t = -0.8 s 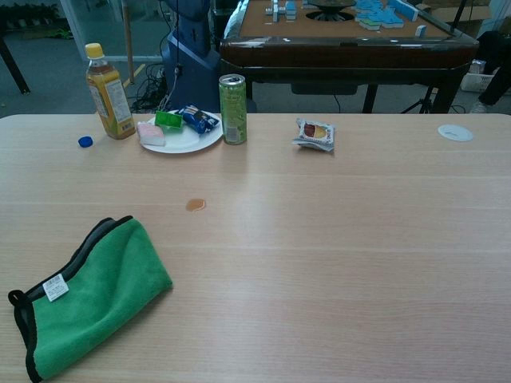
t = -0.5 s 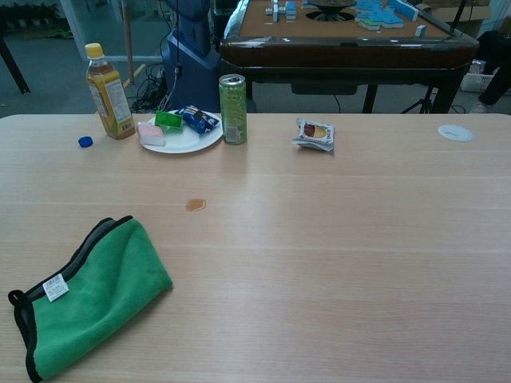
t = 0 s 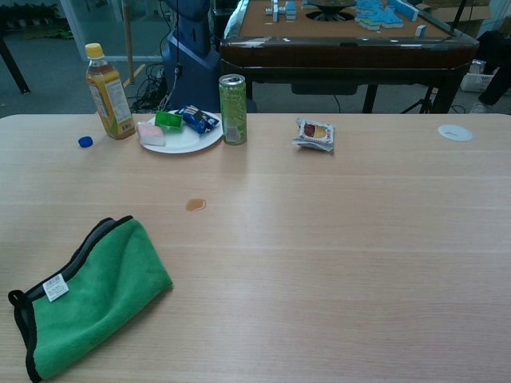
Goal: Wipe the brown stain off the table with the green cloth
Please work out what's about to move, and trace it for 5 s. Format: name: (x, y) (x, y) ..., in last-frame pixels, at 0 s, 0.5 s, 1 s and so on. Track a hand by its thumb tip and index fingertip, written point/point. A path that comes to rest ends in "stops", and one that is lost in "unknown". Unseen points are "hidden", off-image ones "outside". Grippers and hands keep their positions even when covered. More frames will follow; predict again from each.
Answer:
green cloth: (91, 294) (91, 294) (91, 294) (89, 297) (96, 290) (121, 251) (160, 209) (178, 210) (180, 201) (185, 202) (203, 223)
five-fingered robot hand: outside (46, 274)/(130, 204) (57, 287)/(140, 222) (72, 298)/(138, 248) (87, 285)/(122, 250) (111, 239)/(123, 212) (149, 195)/(157, 172) (177, 197)/(184, 176) (177, 182)/(182, 164) (187, 192)/(196, 171) (211, 225)/(226, 198)

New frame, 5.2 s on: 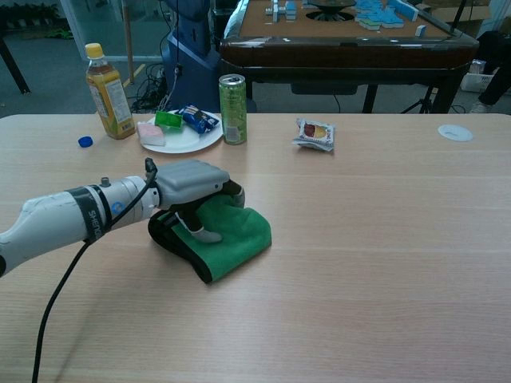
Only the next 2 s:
green cloth: (212, 235) (180, 244) (139, 245) stops
five-fingered robot hand: (220, 238)/(237, 210) (175, 245)/(196, 217) (114, 241)/(136, 216) (91, 233)/(142, 180) (56, 195)/(103, 122)

